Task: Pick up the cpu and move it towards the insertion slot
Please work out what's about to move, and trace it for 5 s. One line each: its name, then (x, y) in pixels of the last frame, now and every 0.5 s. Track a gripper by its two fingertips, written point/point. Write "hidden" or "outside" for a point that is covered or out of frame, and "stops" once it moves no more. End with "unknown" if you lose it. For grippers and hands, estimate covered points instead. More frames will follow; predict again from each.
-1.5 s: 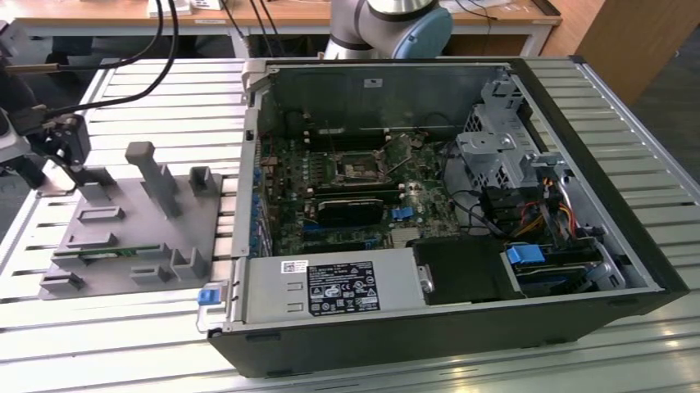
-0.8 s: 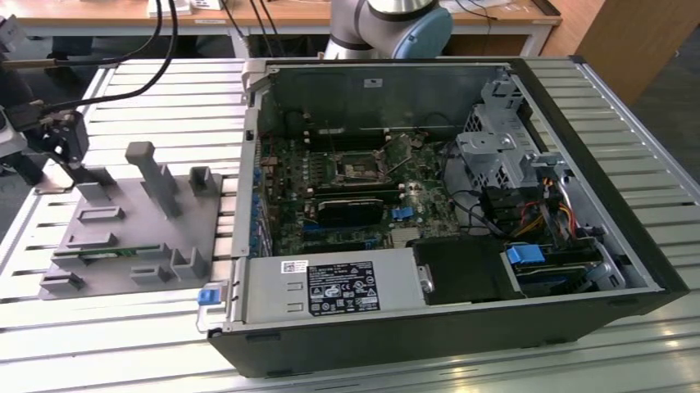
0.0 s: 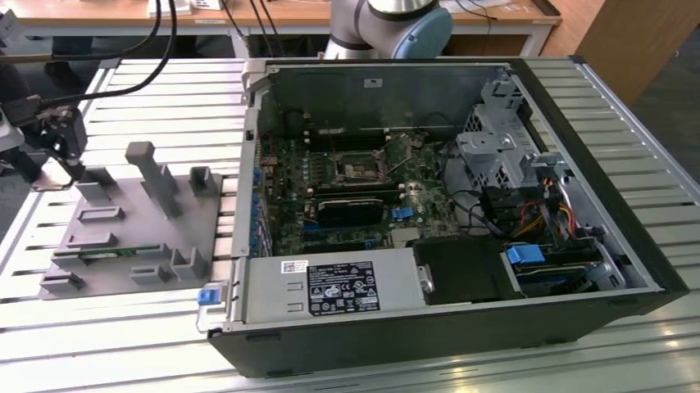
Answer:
square silver CPU: (52, 180) (51, 179) (50, 177) (49, 176) (48, 174) (46, 172) (44, 170) (42, 168) (40, 165) (38, 162) (36, 160)
gripper: (75, 175)/(37, 176) (74, 173)/(36, 174) (73, 171)/(34, 173) (71, 169)/(33, 171) (71, 168)/(32, 169) (69, 166)/(30, 168) (68, 164)/(29, 166) (66, 162)/(27, 163) (65, 160)/(25, 161) (63, 157)/(23, 159) (61, 155)/(21, 156)

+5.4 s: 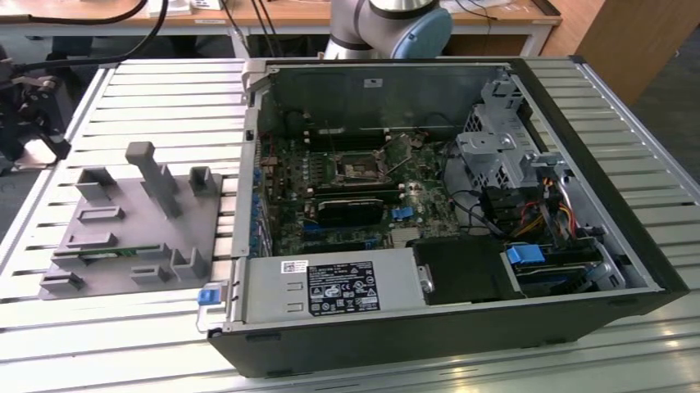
square silver CPU: (35, 158) (32, 155) (29, 151) (27, 148) (24, 144) (21, 140) (21, 139) (19, 137) (17, 135) (15, 133) (13, 131)
gripper: (60, 153)/(19, 154) (58, 150)/(17, 152) (55, 147)/(14, 148) (52, 142)/(10, 143) (49, 138)/(7, 140) (47, 136)/(5, 137) (46, 135)/(4, 136) (46, 134)/(3, 135) (44, 132)/(1, 133) (42, 130)/outside (40, 127)/outside

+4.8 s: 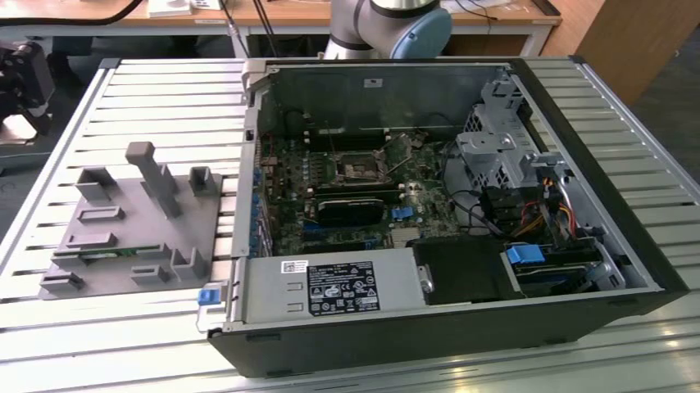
square silver CPU: (14, 132) (12, 130) (10, 127) (8, 124) (6, 122) (5, 119) (3, 116) (3, 113) (4, 110) (6, 108) (9, 106)
gripper: (41, 128)/outside (39, 126)/outside (37, 124)/outside (35, 121)/outside (34, 120)/outside (35, 119)/outside (34, 116)/outside (27, 108)/outside (23, 102)/outside (30, 102)/outside (35, 102)/outside

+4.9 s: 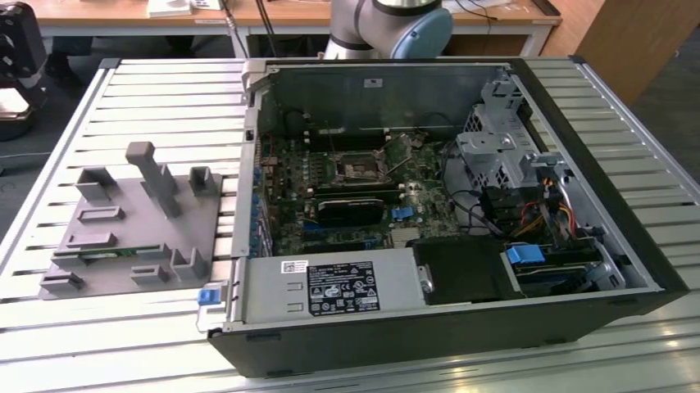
square silver CPU: (8, 106) (12, 106) (17, 106) (22, 106) (27, 105) (31, 105) (36, 105) (41, 105) (45, 105) (50, 104) (54, 104)
gripper: (34, 102)/outside (40, 102)/outside (46, 101)/outside (51, 101)/(5, 102) (55, 101)/(9, 102) (60, 101)/(14, 102) (66, 101)/(20, 102) (68, 101)/(23, 102) (72, 101)/(27, 102) (77, 101)/(32, 102) (82, 101)/(36, 101)

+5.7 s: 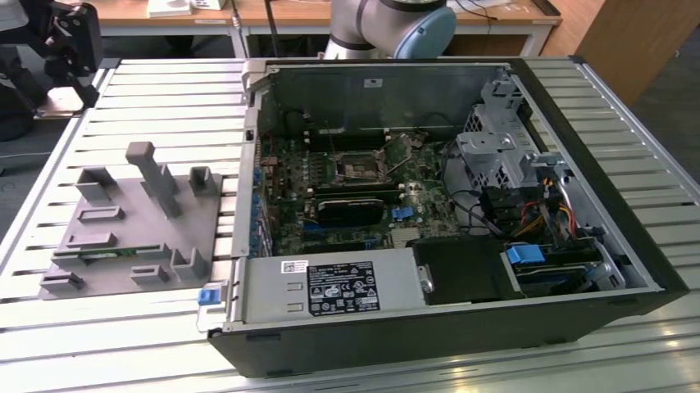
square silver CPU: (60, 104) (64, 104) (68, 104) (72, 104) (75, 104) (79, 104) (83, 104) (86, 104) (90, 104) (94, 104) (98, 104)
gripper: (87, 100)/(42, 101) (92, 100)/(47, 101) (95, 100)/(50, 101) (99, 100)/(54, 101) (102, 100)/(57, 101) (105, 100)/(60, 101) (108, 100)/(63, 101) (111, 100)/(66, 101) (114, 100)/(70, 101) (118, 100)/(73, 100) (121, 100)/(77, 100)

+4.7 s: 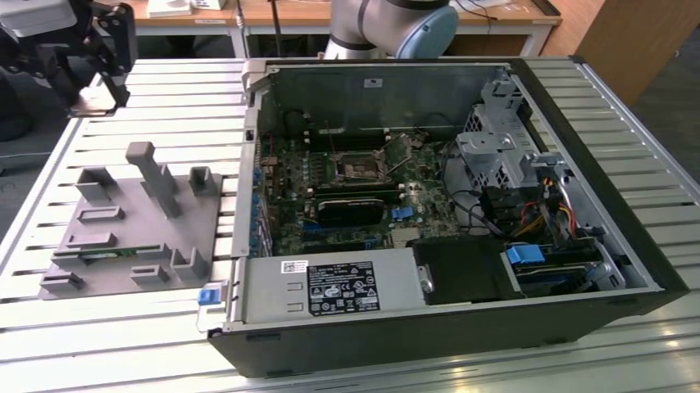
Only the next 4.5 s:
square silver CPU: (95, 104) (100, 104) (104, 104) (108, 104) (112, 104) (116, 104) (119, 104) (122, 104) (126, 104) (129, 104)
gripper: (119, 100)/(75, 100) (123, 99)/(79, 100) (129, 99)/(85, 100) (133, 99)/(89, 100) (137, 99)/(93, 100) (140, 99)/(97, 100) (144, 99)/(101, 100) (148, 99)/(104, 100) (151, 99)/(108, 100) (154, 99)/(111, 100)

